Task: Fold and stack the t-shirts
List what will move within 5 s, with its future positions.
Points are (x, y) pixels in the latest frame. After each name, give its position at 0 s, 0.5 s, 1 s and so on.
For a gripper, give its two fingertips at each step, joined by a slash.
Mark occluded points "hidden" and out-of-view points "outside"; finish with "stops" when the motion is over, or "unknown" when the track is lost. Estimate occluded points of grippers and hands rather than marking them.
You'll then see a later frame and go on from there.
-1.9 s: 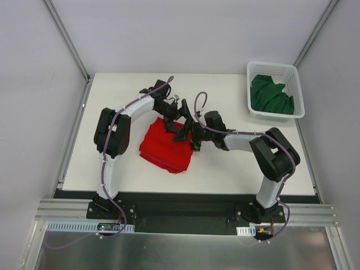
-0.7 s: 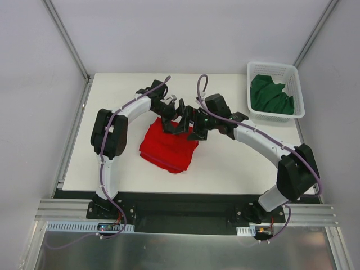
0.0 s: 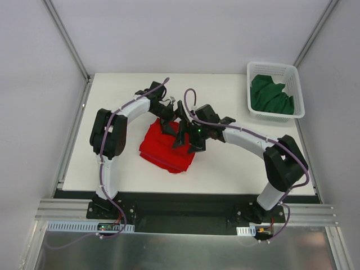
folded red t-shirt: (169, 146) (169, 146) (169, 146) (169, 146) (169, 146) (169, 146) (169, 146) (169, 146) (170, 146) (178, 150) (187, 153)
robot's left gripper: (178, 135)/(191, 124) (178, 136)/(191, 125) (178, 136)/(191, 124) (178, 135)/(191, 124) (178, 135)/(191, 124) (176, 137)/(188, 125) (157, 117)/(169, 104) (136, 132)/(148, 118) (133, 137)/(146, 124) (136, 140)/(148, 127) (137, 140)/(149, 127)
robot's right gripper: (173, 148)/(187, 152) (173, 152)/(187, 156) (175, 133)/(190, 137) (177, 147)/(192, 151) (177, 139)/(193, 143) (179, 138)/(194, 141) (175, 126)/(191, 128) (161, 143)/(177, 132) (164, 154)/(177, 140) (178, 160)/(190, 146) (199, 168)/(210, 153)

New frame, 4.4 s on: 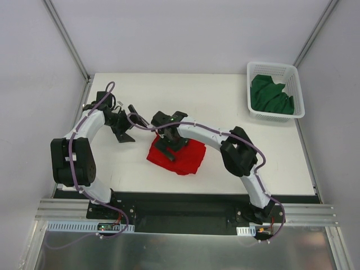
folded red t-shirt: (177, 149) (186, 153) (195, 156) (200, 159) (199, 158) (198, 158) (198, 160) (203, 163) stops
robot's left gripper: (135, 140)/(148, 127) (137, 140)/(149, 127) (138, 141)/(150, 127) (140, 140)/(151, 127) (141, 139)/(152, 126) (141, 142)/(152, 129) (141, 141)/(152, 128) (144, 150)/(154, 135) (163, 149)/(169, 135) (175, 155)/(182, 140) (173, 160)/(180, 145)
robot's right gripper: (175, 159)/(186, 145) (197, 168)/(208, 153) (191, 148)/(211, 141) (178, 151)/(197, 158) (191, 148)/(209, 157) (186, 155)/(204, 160) (189, 164)/(208, 162) (198, 159)/(216, 153) (201, 151)/(220, 147) (206, 152)/(226, 151) (193, 157)/(212, 155)

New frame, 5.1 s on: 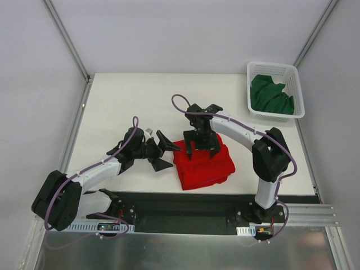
robot's left gripper: (173, 164)/(181, 149) (174, 170)/(183, 155) (178, 163)/(187, 148) (179, 161)/(189, 147) (180, 164)/(191, 150) (180, 165)/(191, 151) (181, 164)/(193, 152) (179, 163)/(192, 152) (180, 163)/(192, 151) (180, 162)/(191, 150) (178, 164)/(187, 151)
robot's right gripper: (191, 159)/(210, 157) (191, 159)/(210, 158) (193, 163)/(212, 161) (194, 164)/(213, 162) stops

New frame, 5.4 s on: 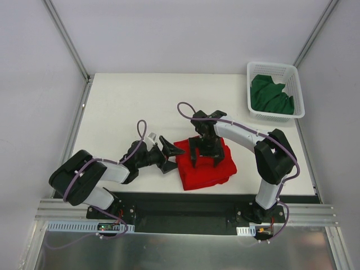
robot's left gripper: (179, 163)/(184, 151) (182, 162)/(186, 149) (186, 160)/(189, 146) (181, 156)/(188, 144) (186, 147)/(190, 137) (187, 152)/(191, 141) (191, 147)/(195, 137) (186, 147)/(191, 137) (177, 142)/(183, 134) (168, 135)/(172, 126) (145, 132)/(148, 123)
robot's right gripper: (194, 166)/(213, 166) (193, 167)/(212, 167) (193, 168)/(212, 168) (194, 169)/(212, 168) (195, 171)/(214, 171) (195, 171)/(213, 170) (195, 170)/(214, 169) (195, 171)/(214, 170) (195, 171)/(214, 170) (191, 153)/(210, 151) (188, 154)/(206, 146)

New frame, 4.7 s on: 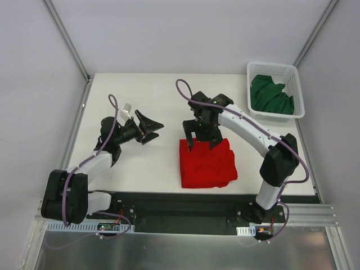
folded red t-shirt: (208, 163) (208, 163) (208, 163) (207, 162) (207, 162) (206, 162) (206, 162) (206, 162) (206, 163) (208, 161) (227, 153)
robot's left gripper: (158, 133)/(162, 124) (146, 138)/(149, 129) (147, 143)/(150, 133) (147, 146)/(150, 136) (147, 146)/(150, 136) (148, 147)/(150, 137) (148, 148)/(151, 138) stops
robot's right gripper: (190, 151)/(210, 148) (186, 150)/(203, 140) (184, 155)/(199, 145) (182, 143)/(199, 133) (190, 155)/(206, 146) (193, 142)/(211, 134) (204, 158)/(222, 149) (197, 158)/(217, 156) (193, 166)/(212, 162) (197, 162)/(216, 163) (218, 151)/(237, 155)

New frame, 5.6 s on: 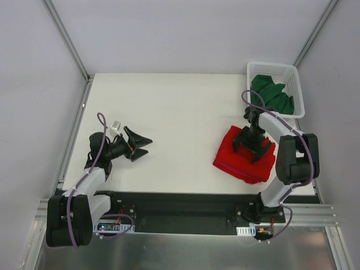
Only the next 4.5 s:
folded red t-shirt: (245, 155) (255, 156) (270, 162) (275, 164) (280, 167) (283, 168) stops
robot's right gripper: (237, 152)/(253, 162) (248, 152)/(261, 166) (265, 155)/(272, 173) (271, 157)/(272, 175) (279, 160)/(277, 178) (282, 162)/(278, 179) (290, 155)/(288, 173) (285, 127)/(295, 145) (280, 143)/(292, 161) (271, 128)/(287, 143)

